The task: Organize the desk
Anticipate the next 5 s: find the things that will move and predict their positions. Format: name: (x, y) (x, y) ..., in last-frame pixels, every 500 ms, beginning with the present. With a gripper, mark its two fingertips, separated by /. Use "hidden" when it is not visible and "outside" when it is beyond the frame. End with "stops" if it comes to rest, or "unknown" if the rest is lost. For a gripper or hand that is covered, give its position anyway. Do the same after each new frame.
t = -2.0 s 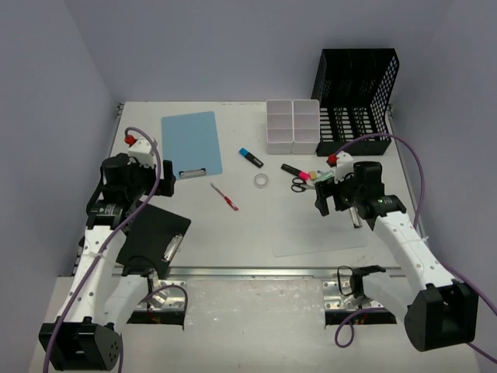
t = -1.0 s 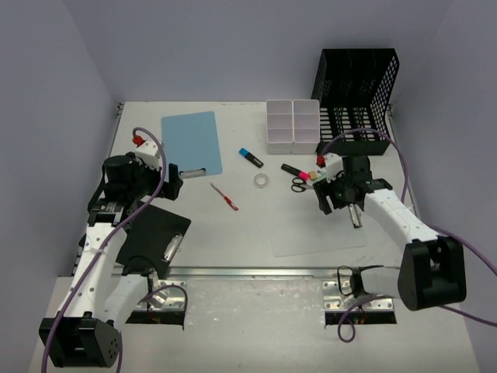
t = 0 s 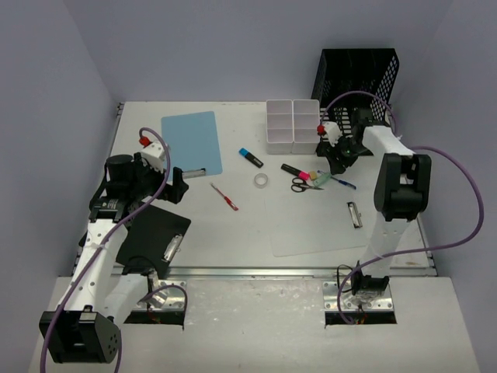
blue pen: (337, 180) (337, 180) (339, 176) (345, 169) (321, 163) (295, 190) (288, 202) (283, 205) (282, 203) hidden hidden
robot's left gripper: (164, 175)/(188, 186) (165, 175)/(188, 187) (165, 175)/(188, 187) (163, 175)/(187, 186) (187, 156)/(205, 179) (258, 184)/(250, 210) (289, 215)/(277, 230) (297, 210)/(291, 221) (296, 211)/(292, 218) (292, 212)/(291, 214) (291, 210)/(291, 211)
robot's right gripper: (331, 173)/(337, 166) (335, 181)/(340, 175) (339, 181)/(339, 181) (345, 174)/(345, 174) (315, 166)/(315, 166) (294, 191)/(294, 191) (287, 206)/(287, 206) (282, 204)/(282, 204) (281, 203)/(281, 203) (281, 206)/(281, 206) (286, 173)/(289, 197)

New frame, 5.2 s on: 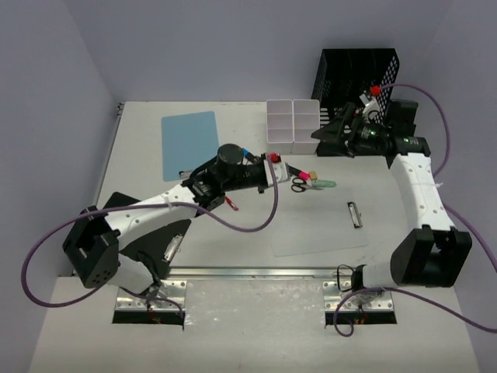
blue pen: hidden hidden (301, 101) hidden hidden hidden (274, 114) (274, 114) (274, 114) (274, 114) hidden
red pen: (224, 197) (224, 197) (224, 197) (224, 197) (224, 197) (224, 197) (224, 197) (224, 197) (224, 197) (228, 195) (267, 125)
robot's left gripper: (291, 171)/(291, 172) (308, 81)/(308, 82) (311, 93)/(312, 94) (304, 88)/(304, 89) (282, 90)/(283, 91) (273, 97)/(281, 103) (243, 101)/(243, 114) (241, 202)/(236, 209) (238, 205)/(234, 209) (239, 206)/(238, 207) (280, 121)/(280, 122)
robot's right gripper: (311, 137)/(322, 148) (330, 174)/(353, 173) (329, 181)/(351, 179) (327, 183)/(348, 181) (324, 184)/(345, 184) (323, 183)/(342, 183) (321, 184)/(339, 184) (320, 188)/(338, 189) stops

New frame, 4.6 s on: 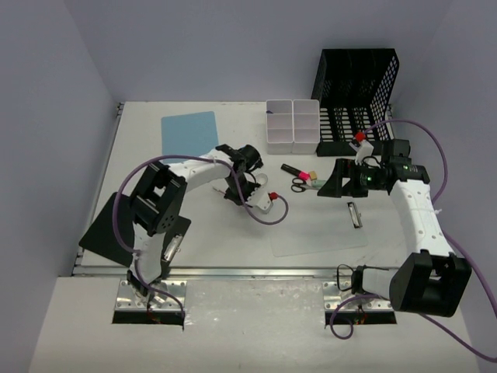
red pen: (228, 195) (276, 106) (281, 97) (281, 91) (278, 104) (276, 109) stops
blue-capped highlighter: (251, 158) (251, 158) (251, 158) (251, 158) (251, 158) (251, 158) (251, 158) (251, 158) (251, 158) (253, 157) (259, 172)
robot's left gripper: (242, 203)/(242, 204) (281, 108)/(281, 109) (283, 84)/(284, 85) (282, 78)/(283, 79) (281, 84)/(284, 87) (274, 88)/(287, 100) (175, 51)/(203, 69) (161, 127)/(187, 142) (168, 145)/(192, 157) stops
robot's right gripper: (319, 192)/(336, 193) (319, 190)/(336, 191) (319, 191)/(336, 192) (317, 194)/(335, 196) (317, 194)/(334, 197) (315, 183)/(336, 179) (268, 159)/(289, 145) (239, 163)/(247, 155) (236, 161)/(247, 151) (240, 154)/(247, 148) (247, 166)/(250, 163)

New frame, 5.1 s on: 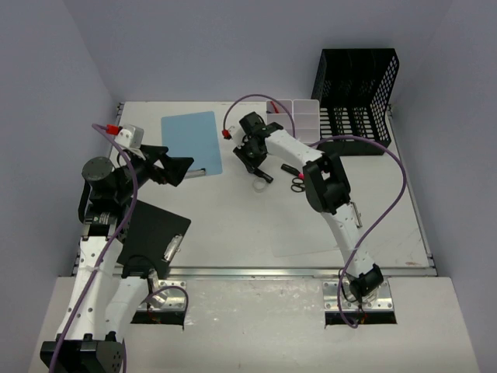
blue-capped highlighter: (260, 174) (267, 181) (270, 185) (301, 135) (312, 108) (305, 100) (301, 103) hidden hidden hidden hidden
robot's left gripper: (169, 148)/(192, 159) (169, 149)/(192, 160) (170, 151)/(192, 161) (171, 154)/(192, 162) (171, 152)/(192, 159) (171, 150)/(192, 157) (171, 149)/(192, 155) (172, 151)/(193, 157) (169, 151)/(191, 160) (171, 153)/(193, 162) (207, 148)/(221, 161)
robot's right gripper: (249, 171)/(252, 168) (258, 182)/(261, 176) (258, 182)/(260, 179) (281, 110)/(285, 109) (314, 93)/(318, 93) (308, 85)/(312, 85) (302, 89)/(306, 89) (291, 91)/(306, 90) (289, 121)/(292, 118) (292, 167)/(294, 165) (299, 172)/(302, 169)

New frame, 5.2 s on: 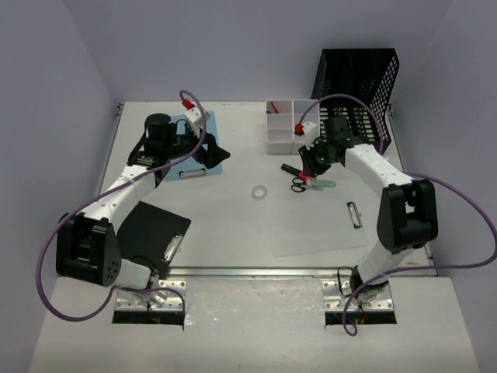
pink-capped highlighter: (295, 172) (295, 172) (295, 172) (296, 171) (289, 169) (266, 197) (259, 206) (257, 198) (254, 185) (251, 176) (251, 176)
robot's left gripper: (217, 139)/(229, 154) (216, 138)/(230, 155) (213, 145)/(227, 164) (212, 151)/(226, 169) (218, 154)/(225, 179) (252, 185)/(247, 204) (254, 197)/(249, 210) (254, 202)/(254, 204) (251, 197)/(251, 199) (249, 188)/(250, 189) (251, 188)/(251, 189)
robot's right gripper: (302, 174)/(306, 171) (300, 175)/(305, 171) (301, 176)/(305, 171) (300, 178)/(303, 175) (297, 178)/(300, 176) (271, 209)/(273, 208) (265, 212)/(267, 211) (261, 198)/(272, 186) (278, 162)/(281, 152) (268, 167)/(266, 161) (259, 170)/(257, 166)

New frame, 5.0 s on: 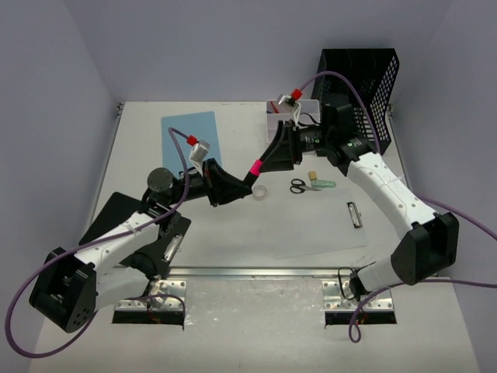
pink-capped highlighter: (251, 176) (252, 176) (273, 146) (292, 119) (297, 110) (301, 103) hidden (309, 110) stops
robot's left gripper: (251, 188)/(251, 189) (250, 183)/(252, 194) (217, 163)/(235, 178) (194, 164)/(219, 171) (196, 166)/(220, 172) (197, 167)/(222, 174) (200, 168)/(224, 176) stops
robot's right gripper: (259, 170)/(257, 166) (257, 171)/(257, 170) (271, 147)/(272, 146) (296, 107)/(297, 106) (302, 92)/(304, 91) (299, 102)/(302, 101) (291, 114)/(298, 109) (291, 168)/(292, 163) (291, 184)/(291, 180) (292, 186)/(292, 182) (292, 190)/(293, 185)

